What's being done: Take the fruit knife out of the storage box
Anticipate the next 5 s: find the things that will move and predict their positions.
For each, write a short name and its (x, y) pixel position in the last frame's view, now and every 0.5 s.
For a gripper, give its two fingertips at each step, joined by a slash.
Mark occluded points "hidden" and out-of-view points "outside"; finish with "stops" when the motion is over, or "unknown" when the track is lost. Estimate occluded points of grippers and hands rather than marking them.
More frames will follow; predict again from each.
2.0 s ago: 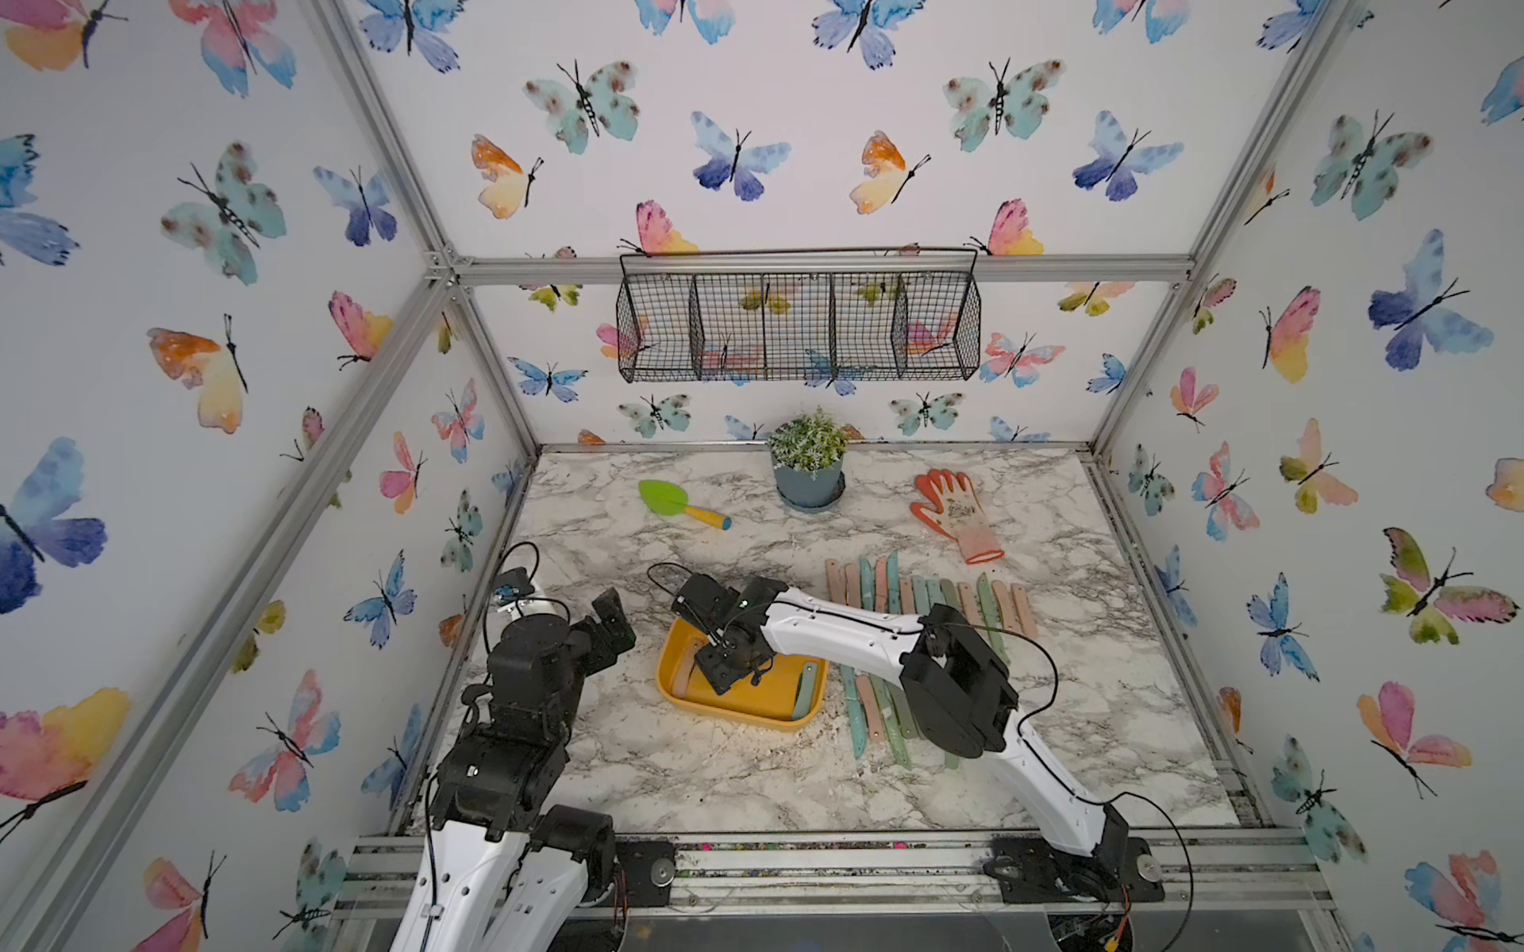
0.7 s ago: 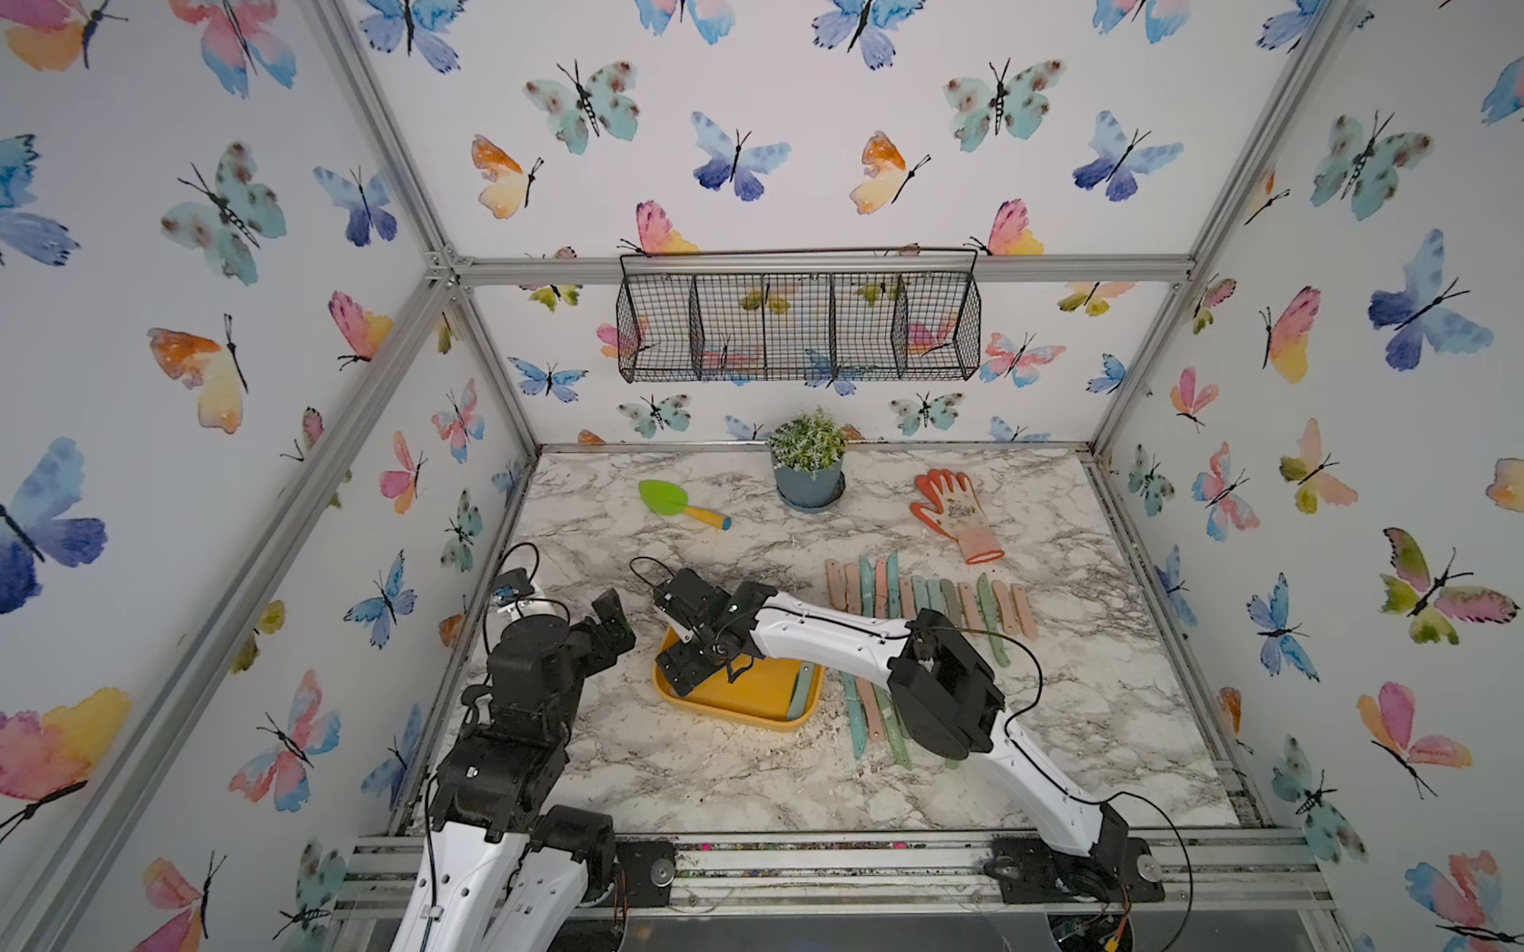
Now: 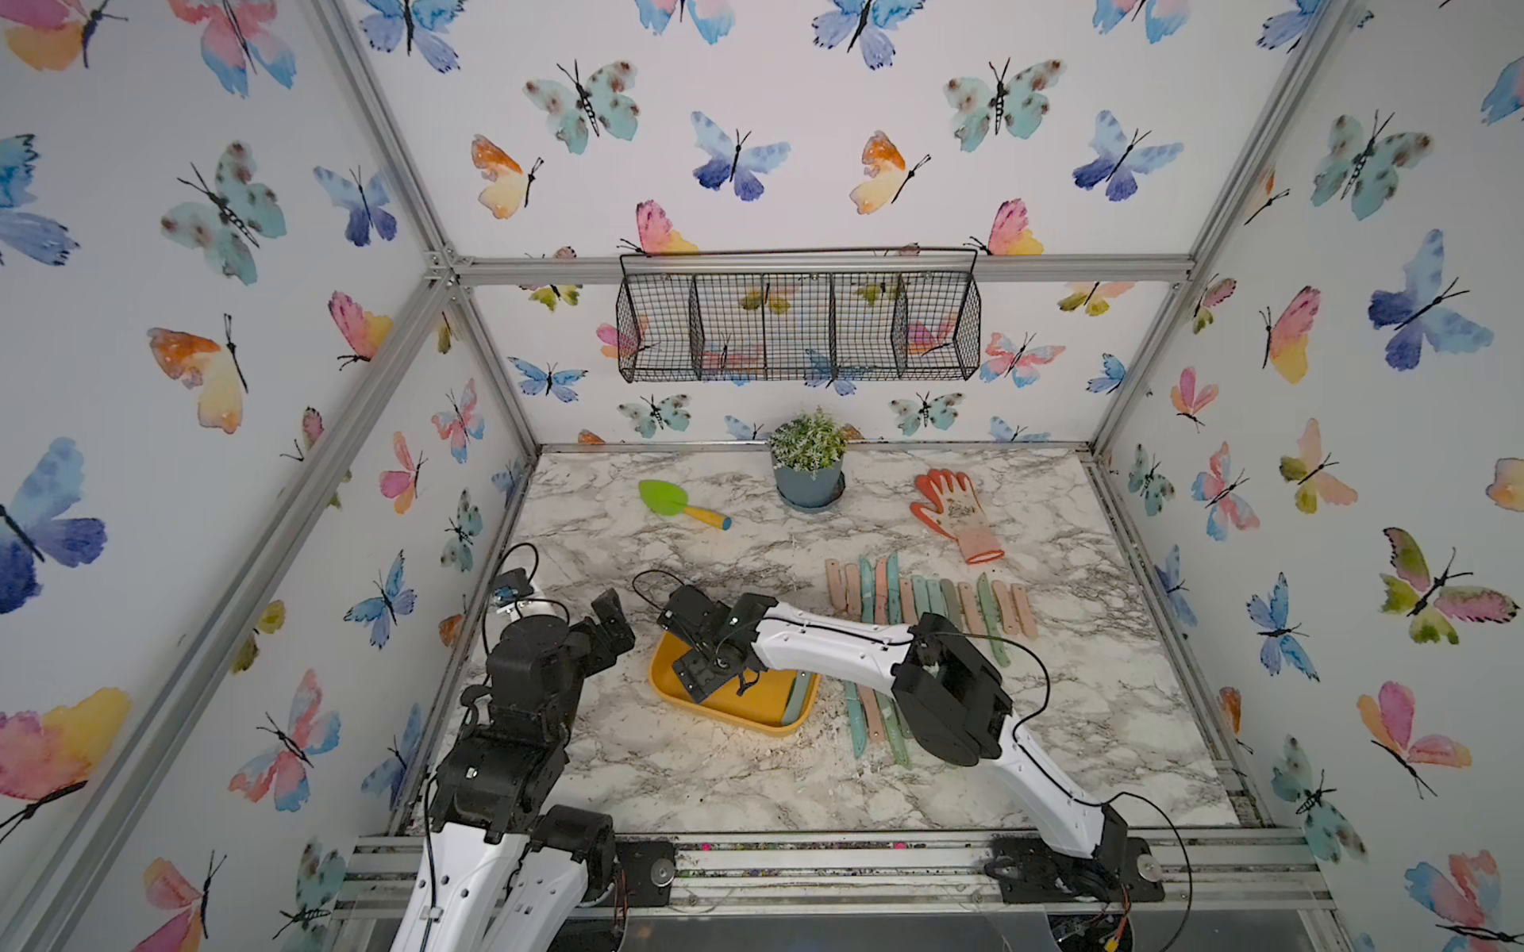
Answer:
robot's right gripper: (691, 675)/(734, 644) (713, 688)/(754, 656) (673, 669)/(714, 641) (689, 658)/(711, 644) (696, 655)/(711, 645) (705, 654)/(716, 647) (721, 628)/(733, 620) (890, 663)/(905, 660) (979, 688)/(996, 690) (983, 708)/(999, 710) (987, 692)/(1006, 694)

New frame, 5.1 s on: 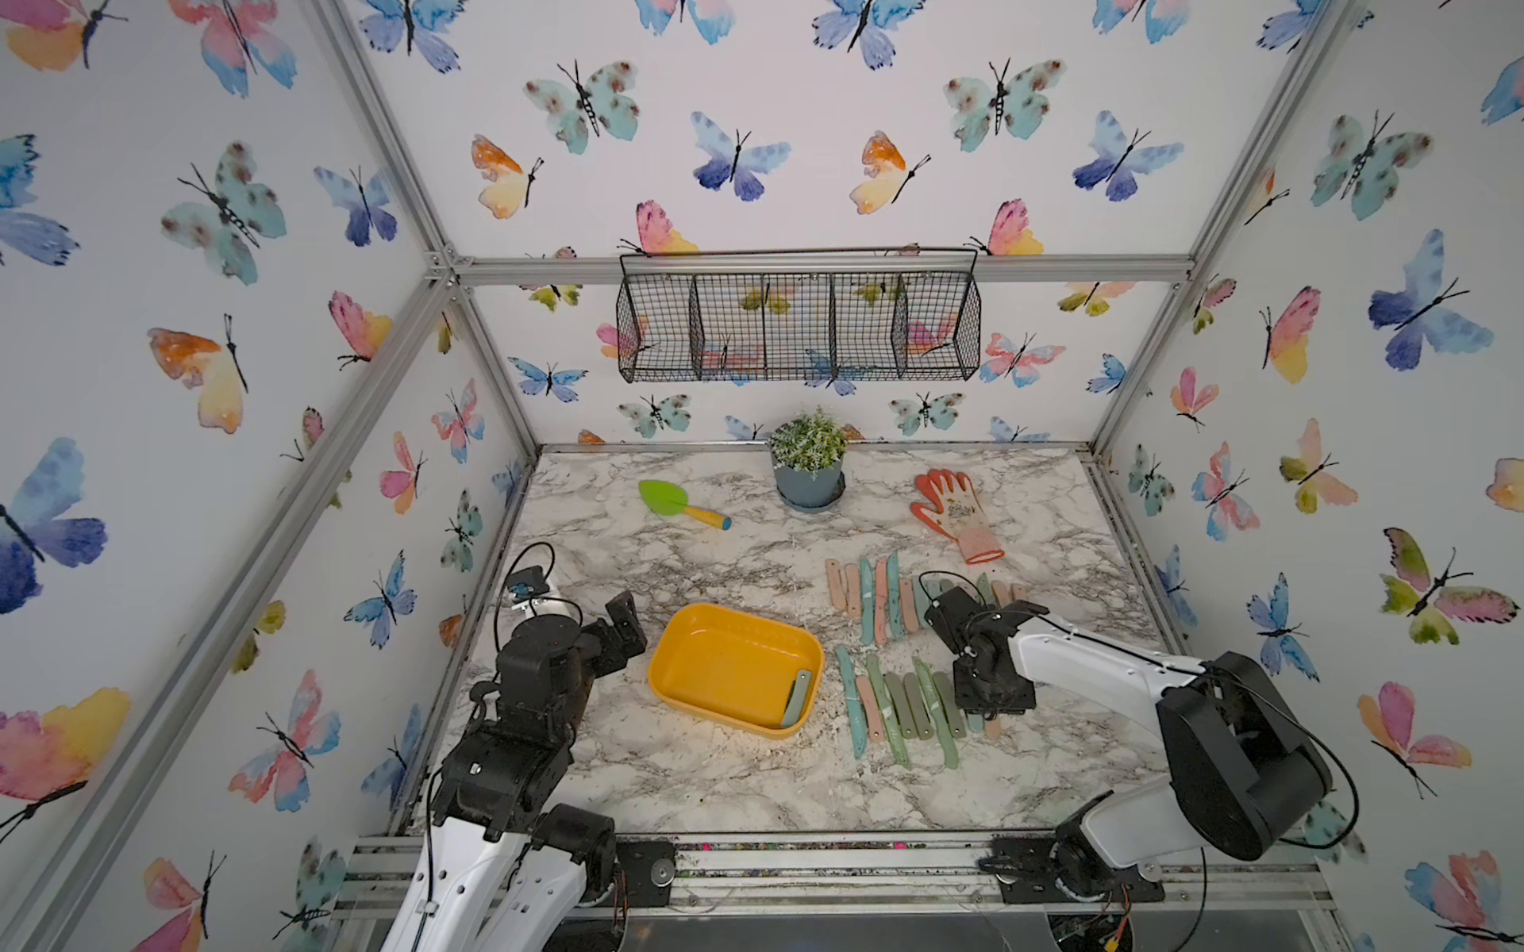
robot's right gripper: (985, 697)/(1007, 698) (957, 638)/(992, 640) (772, 663)/(800, 625) (771, 698)/(783, 654) (787, 709)/(797, 663) (791, 720)/(799, 674) (797, 707)/(804, 664) (754, 678)/(766, 646) (736, 698)/(766, 677) (763, 703)/(796, 688) (768, 658)/(810, 644)

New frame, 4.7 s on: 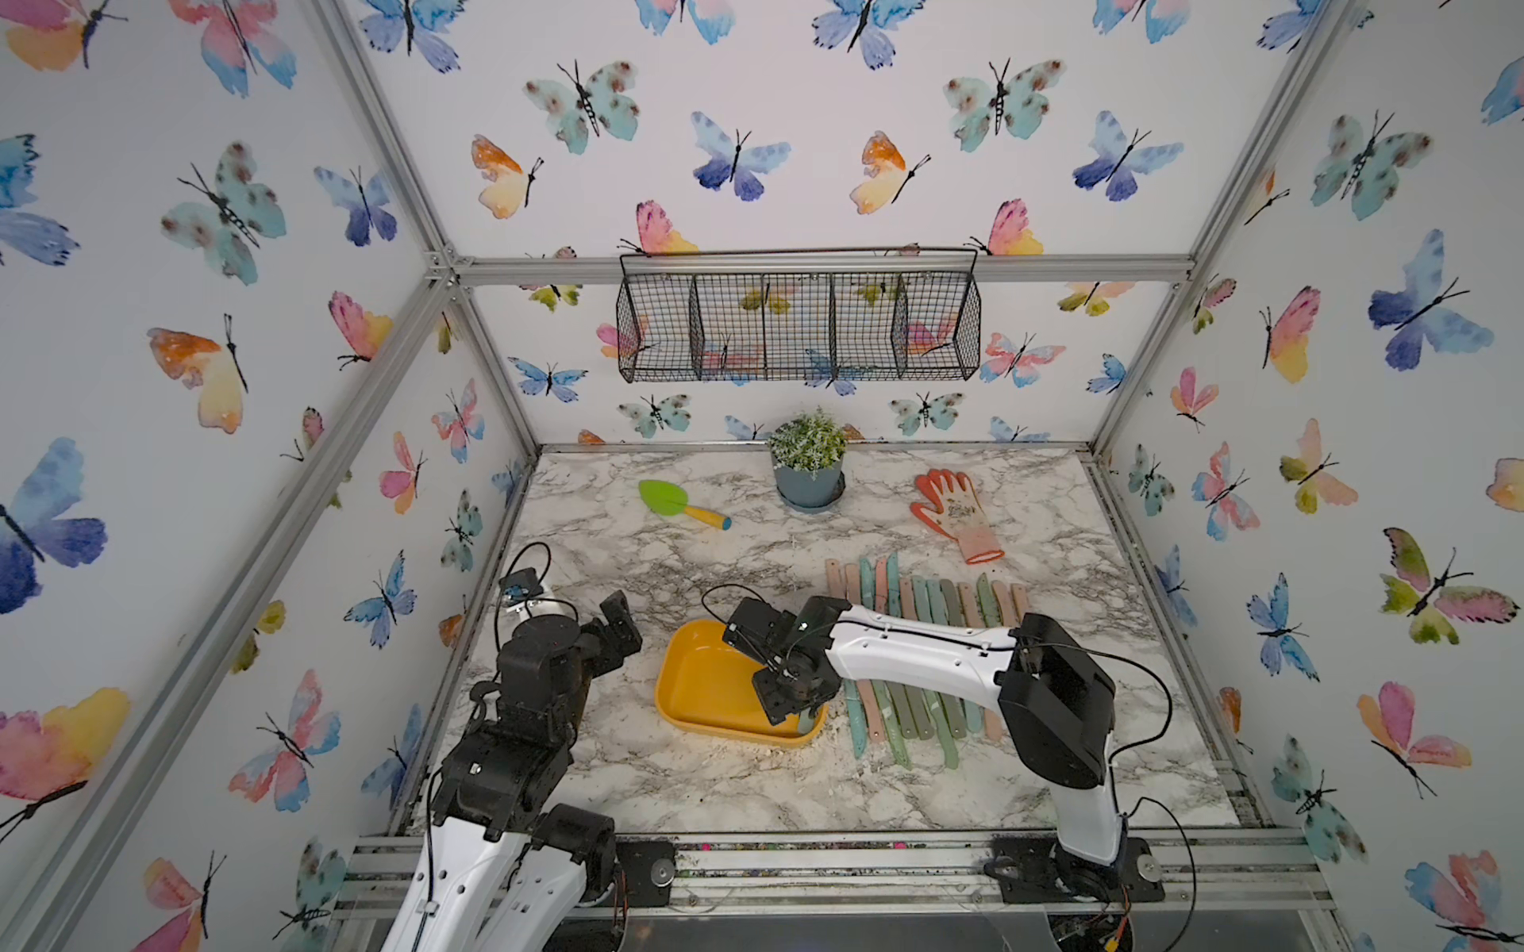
teal folding fruit knife: (807, 702) (807, 702) (807, 702) (808, 702) (810, 702) hidden (776, 680) (771, 674) (771, 674) hidden hidden
robot's left gripper: (549, 625)/(619, 596) (618, 603)/(683, 595) (721, 659)/(781, 665) (735, 688)/(797, 703) (758, 685)/(820, 701) (750, 684)/(807, 699) (722, 664)/(772, 670) (648, 605)/(712, 582) (581, 634)/(636, 597) (582, 622)/(637, 588) (581, 621)/(636, 588)
robot's right gripper: (770, 702)/(804, 686) (808, 593)/(855, 584) (875, 592)/(923, 588) (878, 597)/(932, 593) (881, 598)/(936, 593) (882, 597)/(936, 592) (877, 599)/(931, 593) (789, 650)/(817, 619) (755, 679)/(769, 642) (766, 684)/(776, 650) (770, 681)/(775, 660)

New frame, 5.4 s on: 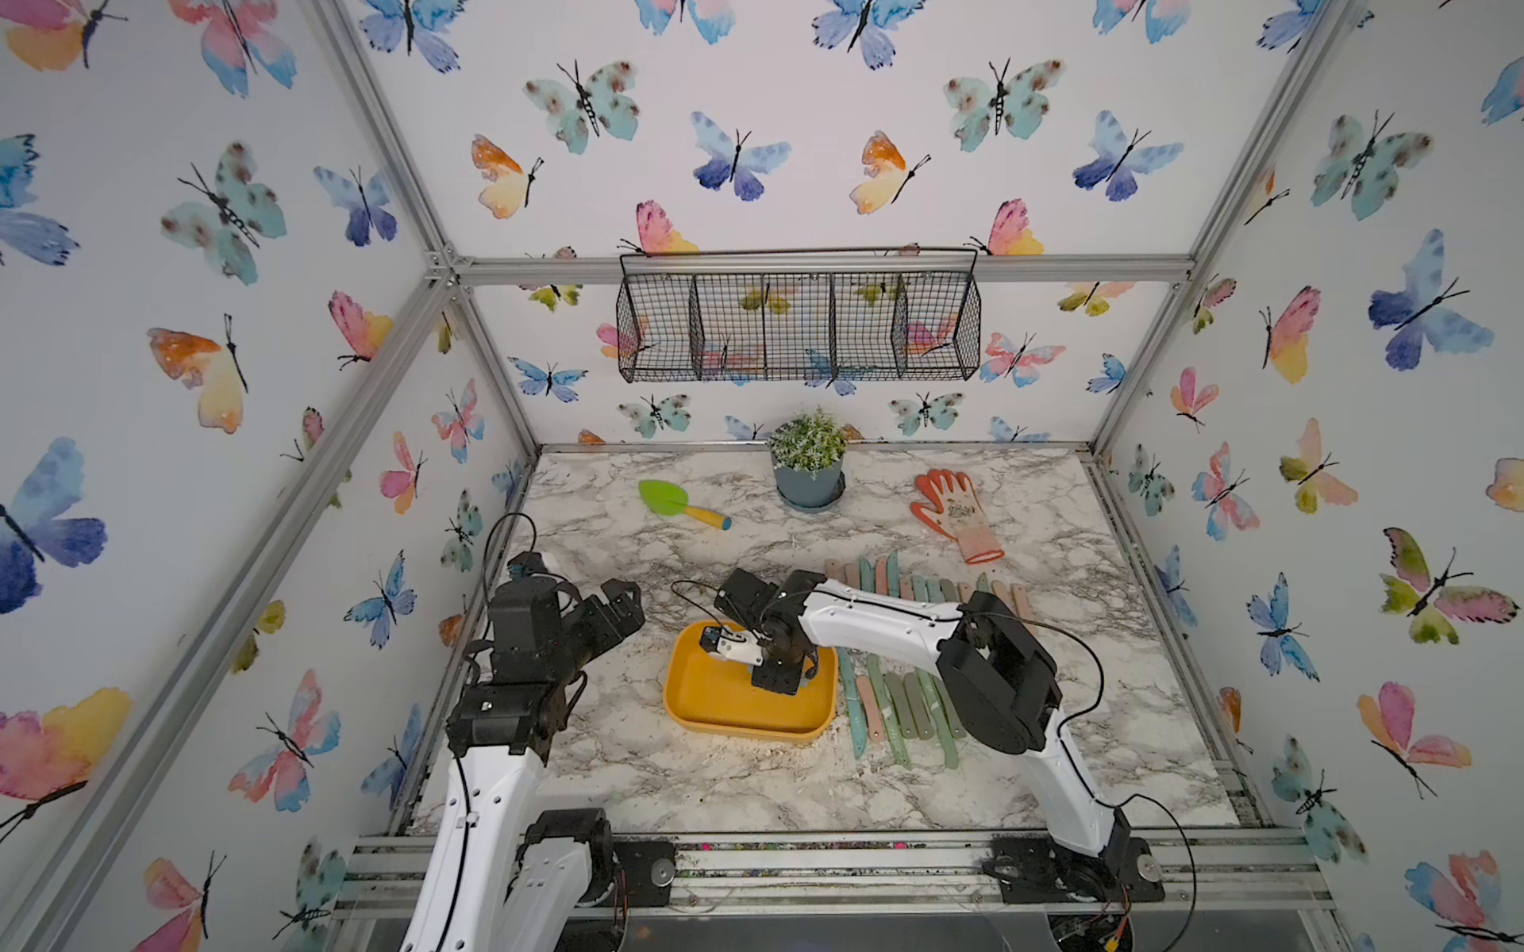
robot's right gripper: (769, 677)/(773, 664) (753, 656)/(757, 645) (747, 651)/(752, 639) (739, 668)/(746, 649) (748, 670)/(756, 645) (745, 680)/(753, 654) (738, 677)/(747, 651) (735, 676)/(745, 653) (739, 671)/(745, 659) (747, 636)/(755, 624) (905, 605)/(920, 601)

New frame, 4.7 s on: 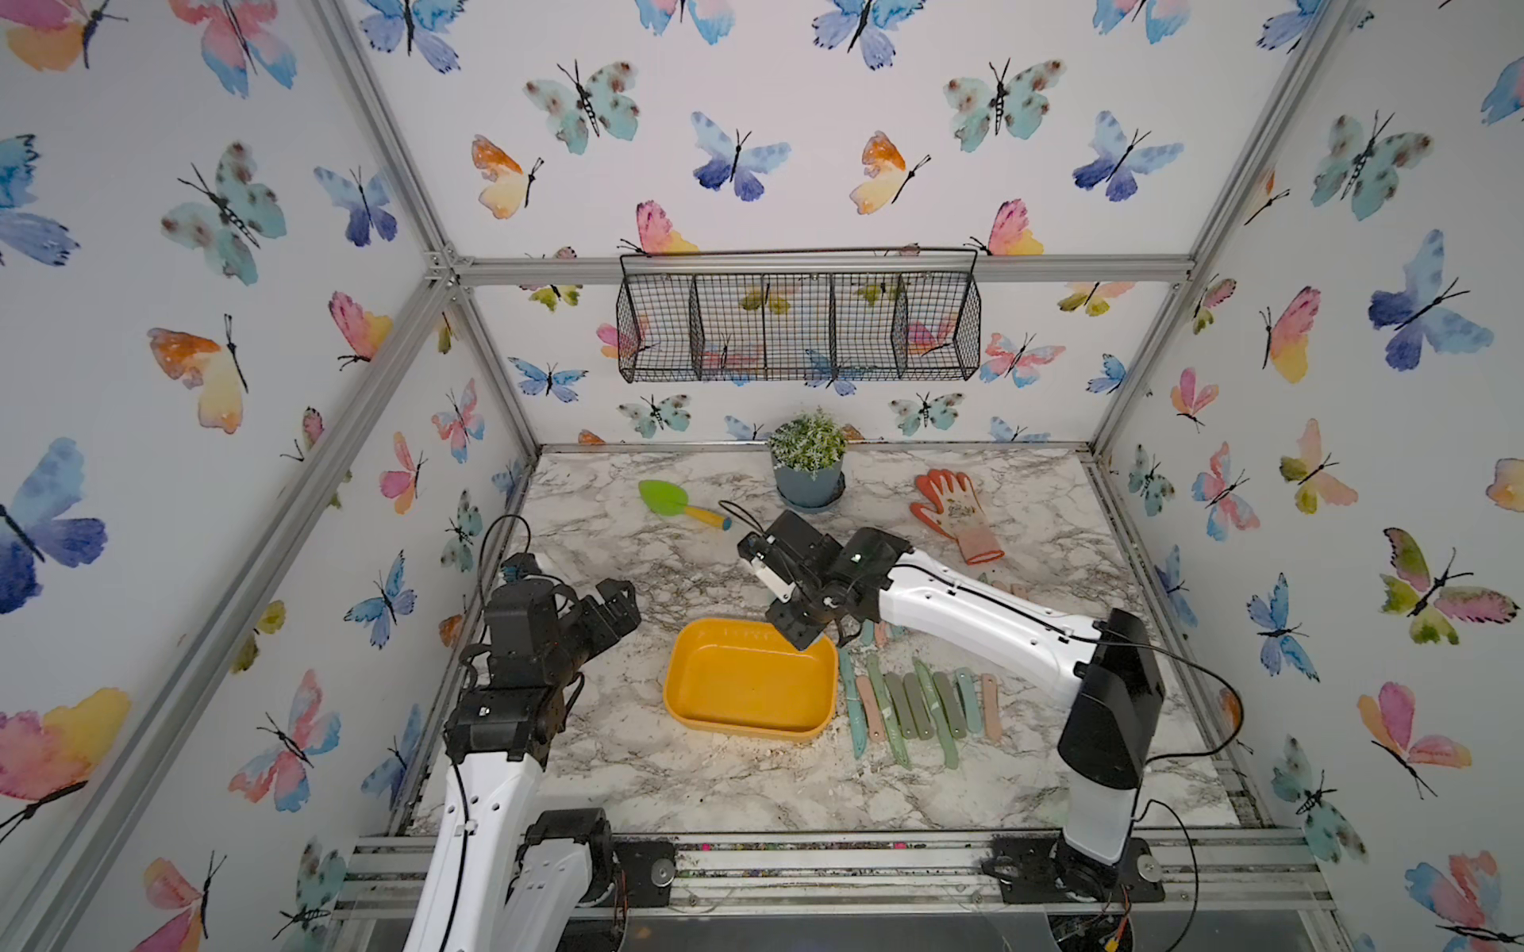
robot's left gripper: (573, 621)/(629, 586) (578, 620)/(634, 586) (584, 619)/(640, 587) (587, 618)/(643, 587) (587, 618)/(643, 587) (583, 619)/(640, 587) (583, 619)/(640, 587) (583, 619)/(640, 587) (579, 618)/(637, 586) (542, 624)/(596, 579) (518, 643)/(576, 598)
robot's right gripper: (789, 613)/(800, 602) (968, 620)/(984, 620) (999, 680)/(1014, 683) (1006, 694)/(1021, 695) (996, 665)/(1025, 668) (802, 647)/(821, 623) (768, 706)/(774, 676) (757, 716)/(763, 684) (735, 692)/(746, 656) (911, 544)/(972, 524) (977, 591)/(1038, 591)

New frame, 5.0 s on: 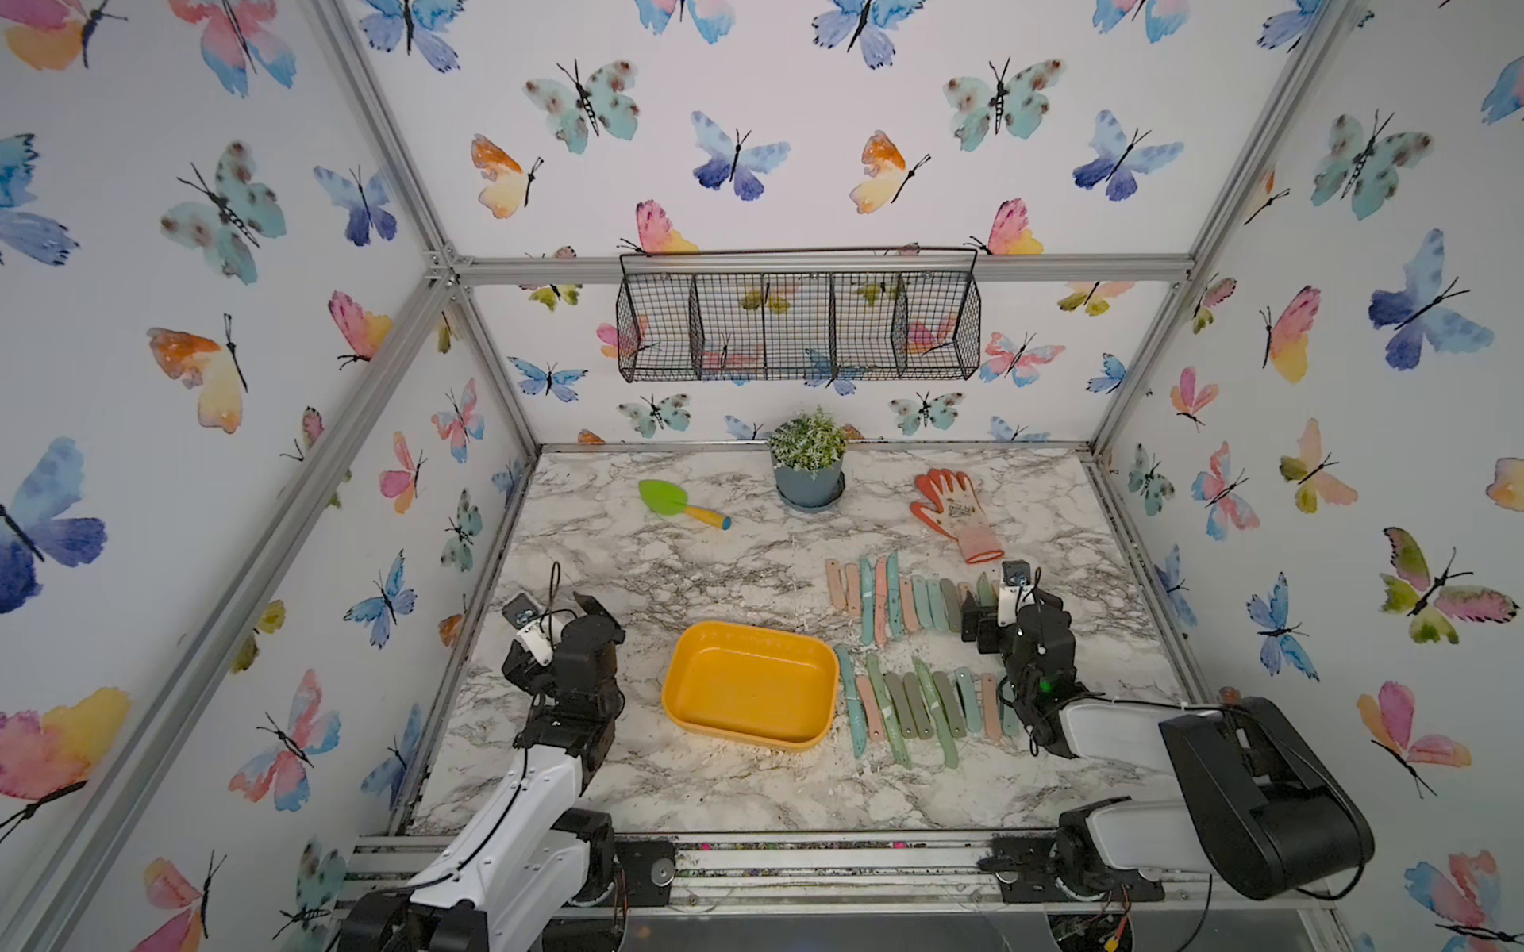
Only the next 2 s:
robot's left gripper: (518, 643)/(576, 598) (530, 638)/(593, 603) (551, 592)/(617, 572) (561, 597)/(625, 581) (563, 596)/(626, 581)
robot's right gripper: (977, 591)/(1038, 591) (1008, 590)/(1070, 598) (999, 568)/(1059, 571) stops

